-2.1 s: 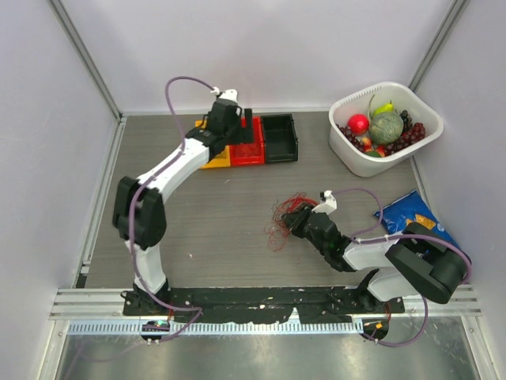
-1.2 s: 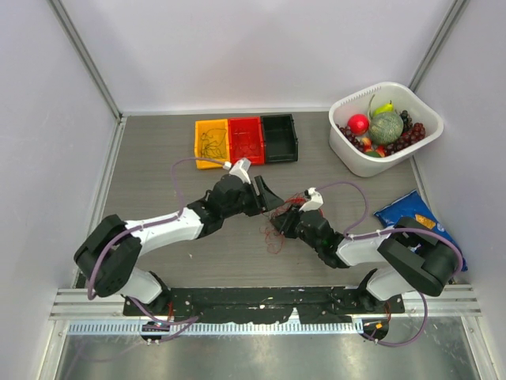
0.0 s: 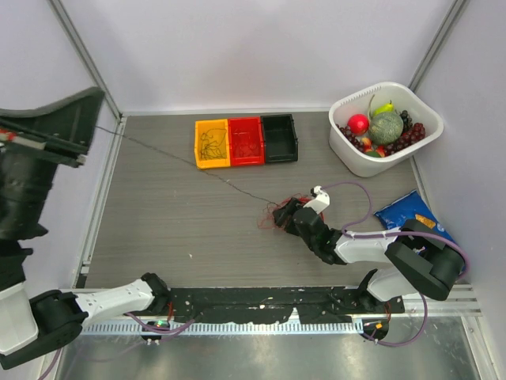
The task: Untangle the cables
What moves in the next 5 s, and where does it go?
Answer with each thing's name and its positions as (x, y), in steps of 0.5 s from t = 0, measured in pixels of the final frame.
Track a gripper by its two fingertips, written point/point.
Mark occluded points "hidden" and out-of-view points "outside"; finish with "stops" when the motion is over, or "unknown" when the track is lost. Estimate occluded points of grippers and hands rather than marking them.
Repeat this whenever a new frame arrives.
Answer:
thin black cable: (213, 179) (225, 189) (243, 205) (241, 212) (241, 218) (233, 203) (225, 184) (263, 217) (262, 216) (263, 221) (269, 220)
thin red cable: (285, 213) (285, 214) (284, 215) (284, 216) (285, 216) (263, 197) (236, 173) (286, 221) (302, 219) stops
thin red cable: (276, 218) (276, 219) (276, 219) (277, 220) (278, 220) (256, 204) (228, 187) (276, 240) (299, 224) (288, 230) (287, 230)
robot's left gripper: (103, 87)/(103, 88) (112, 74)/(113, 74) (174, 189)/(174, 189) (150, 193)/(150, 193) (138, 205)/(139, 205) (173, 224)/(173, 224) (200, 221)/(200, 221) (196, 212)/(196, 212) (190, 211)/(190, 211) (180, 215)/(181, 215) (192, 217)/(192, 217)
robot's right gripper: (276, 212)/(291, 218) (275, 211)/(293, 217) (276, 211)/(295, 213) (262, 210)/(281, 211) (237, 206)/(250, 214) (233, 178)/(234, 178) (260, 136)/(260, 136) (286, 158)/(287, 157) (262, 189)/(262, 189) (249, 226)/(252, 225) (317, 201)/(338, 212)

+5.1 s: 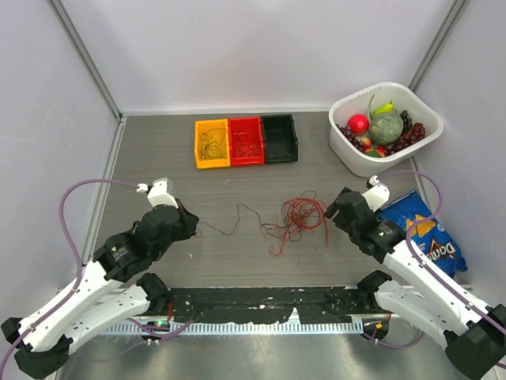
thick red cable: (305, 214) (305, 214) (305, 214) (325, 199) (329, 154) (304, 147) (288, 152) (293, 158) (274, 156) (247, 147) (246, 141)
robot's left gripper: (196, 218)/(196, 217) (210, 220)/(211, 220) (214, 222)/(217, 222) (205, 223)/(226, 220) (215, 217)/(236, 216) (244, 193)/(259, 195) (274, 201)/(284, 198) (282, 187)/(290, 182) (281, 178)/(282, 177) (241, 142)/(241, 142) (232, 136)/(233, 136)
robot's right gripper: (329, 209)/(348, 221) (329, 231)/(338, 235) (326, 231)/(327, 231) (344, 187)/(344, 187) (360, 139)/(360, 139) (327, 125)/(327, 125) (315, 130)/(315, 130) (318, 134)/(318, 134) (328, 150)/(329, 150) (289, 179)/(301, 180) (294, 162)/(307, 164)

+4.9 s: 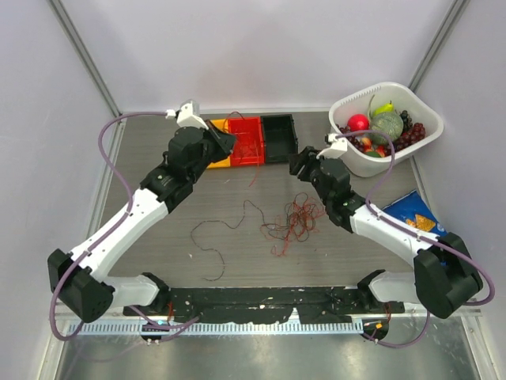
thick red cable: (246, 142) (244, 136) (245, 124) (247, 133) (247, 139) (246, 143) stops
robot's left gripper: (232, 136)/(232, 136) (237, 128)/(237, 127) (243, 104)/(243, 104) (242, 145)/(243, 144) (244, 137)/(244, 137) (242, 147)/(245, 146) (229, 138)/(252, 130) (244, 200)/(265, 198) (224, 218)/(249, 215) (221, 224)/(246, 220) (232, 202)/(232, 202)
robot's right gripper: (291, 156)/(304, 159) (302, 161)/(316, 162) (303, 162)/(318, 162) (303, 162)/(317, 162) (303, 162)/(317, 162) (302, 163)/(317, 163) (302, 163)/(316, 164) (277, 170)/(290, 168) (251, 196)/(264, 192) (267, 207)/(280, 204) (260, 213)/(272, 210)

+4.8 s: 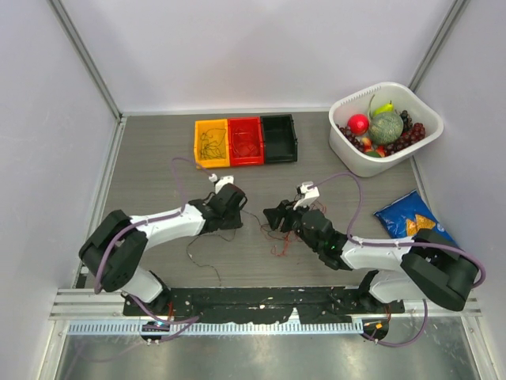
thin black cable: (261, 232) (258, 214) (209, 179) (172, 181) (222, 197) (220, 208) (221, 217) (223, 223) (236, 224) (262, 229) (260, 233)
thin red cable: (305, 215) (297, 219) (266, 219) (264, 216) (266, 222) (265, 225) (266, 226) (267, 223) (273, 217) (289, 205) (285, 212)
thin red cable: (286, 234) (271, 230) (246, 210) (227, 203) (237, 217) (239, 214) (238, 216) (240, 217) (251, 222) (274, 234) (274, 241)
robot's left gripper: (233, 221)/(238, 221) (226, 180)/(226, 180) (148, 109)/(149, 109) (93, 82)/(94, 82) (206, 139)/(206, 139) (177, 164)/(177, 164) (187, 192)/(187, 192) (191, 209)/(191, 209) (205, 225)/(206, 225) (231, 221)/(247, 221) (256, 209)/(266, 213)
robot's right gripper: (265, 210)/(277, 208) (253, 214)/(265, 212) (262, 202)/(275, 204) (281, 206)/(294, 210) (281, 198)/(301, 199) (258, 213)/(272, 211) (239, 202)/(250, 206) (243, 194)/(248, 196) (259, 180)/(259, 180) (284, 183)/(285, 183) (275, 195)/(276, 194)

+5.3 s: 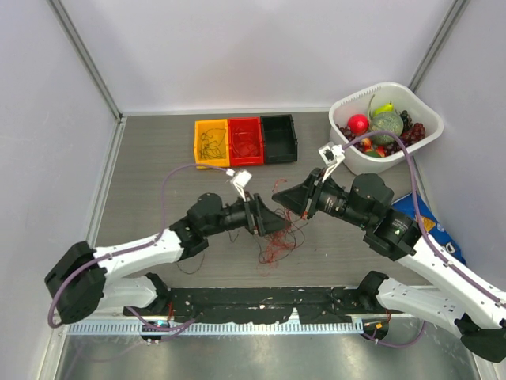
thin black cable: (259, 236) (261, 245) (263, 248) stops
thin red cable: (283, 215) (313, 191) (318, 166) (274, 163) (248, 150) (247, 135) (249, 132) (253, 132) (255, 132) (249, 141) (247, 143)
robot's left gripper: (280, 218)/(290, 222) (264, 231)/(272, 232) (242, 218)/(259, 219) (186, 202)/(206, 202) (178, 220)/(201, 216) (180, 220)/(204, 217) (189, 218)/(215, 214) (192, 216)/(217, 211) (198, 215)/(223, 210) stops
robot's right gripper: (273, 196)/(273, 196) (302, 156)/(302, 156) (323, 118)/(323, 118) (260, 127)/(260, 127) (240, 125)/(241, 125) (234, 112)/(234, 112) (225, 94)/(225, 94) (243, 96)/(243, 96) (256, 110)/(256, 110) (243, 138)/(243, 138) (248, 124)/(248, 124)

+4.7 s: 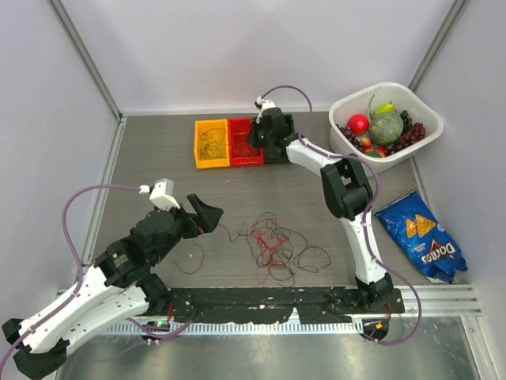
robot's left gripper: (198, 215)/(221, 209) (198, 217)/(220, 211) (201, 219)/(223, 213) (205, 221)/(226, 215) (205, 223)/(226, 216) (205, 223)/(226, 217) (207, 224)/(229, 218) (210, 225)/(233, 219) (216, 226)/(241, 222) (237, 229)/(257, 228) (243, 229)/(243, 229)
robot's right gripper: (248, 140)/(248, 140) (247, 128)/(251, 128) (244, 133)/(259, 130) (249, 159)/(264, 154) (246, 163)/(254, 160) (251, 160)/(251, 160) (251, 143)/(251, 142) (253, 149)/(257, 147) (270, 140)/(285, 138) (277, 222)/(290, 220) (269, 243)/(283, 239)

